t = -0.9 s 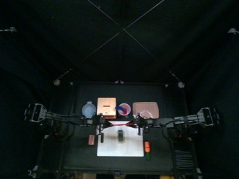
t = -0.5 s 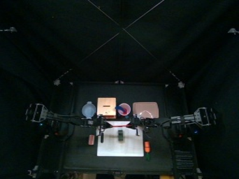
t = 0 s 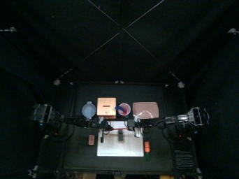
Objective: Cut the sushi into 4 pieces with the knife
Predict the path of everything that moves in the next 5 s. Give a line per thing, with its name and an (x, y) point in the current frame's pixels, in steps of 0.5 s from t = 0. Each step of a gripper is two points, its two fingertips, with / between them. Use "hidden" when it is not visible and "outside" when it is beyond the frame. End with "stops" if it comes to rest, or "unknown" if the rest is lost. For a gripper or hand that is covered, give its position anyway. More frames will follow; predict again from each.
red knife: (121, 129) (121, 130) (121, 131) (121, 132) (121, 133) (121, 133) (121, 131) (122, 132) (122, 134) (121, 136) (121, 136)
left gripper: (114, 130)/(114, 128) (114, 131)/(114, 130) (115, 132)/(115, 130) (116, 133)/(116, 131) (115, 134)/(115, 133) (115, 134)/(115, 133) (115, 132)/(115, 130) (116, 133)/(116, 132) (116, 135)/(116, 134) (116, 136)/(116, 135) (115, 137)/(115, 136)
right gripper: (126, 129)/(126, 128) (126, 131)/(126, 129) (126, 131)/(126, 130) (126, 132)/(126, 130) (125, 134)/(125, 132) (125, 134)/(125, 132) (125, 131)/(125, 129) (127, 133)/(127, 131) (127, 135)/(127, 133) stops

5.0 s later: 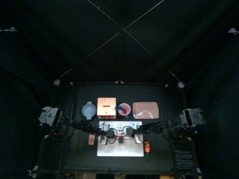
red-centred sushi piece: (122, 134) (122, 134) (122, 130) stops
green-centred sushi piece: (121, 139) (121, 139) (121, 139) (121, 139) (121, 139) (121, 139) (121, 140) (121, 140) (121, 138) (121, 135) (121, 133)
right gripper: (126, 136)/(126, 135) (125, 137)/(125, 135) (126, 133)/(126, 132) (127, 134)/(127, 133) (127, 137)/(127, 136) (128, 138)/(128, 137) (128, 140)/(128, 139) (128, 141)/(128, 139) (127, 141)/(127, 139) (127, 138)/(127, 137) (127, 137)/(127, 135)

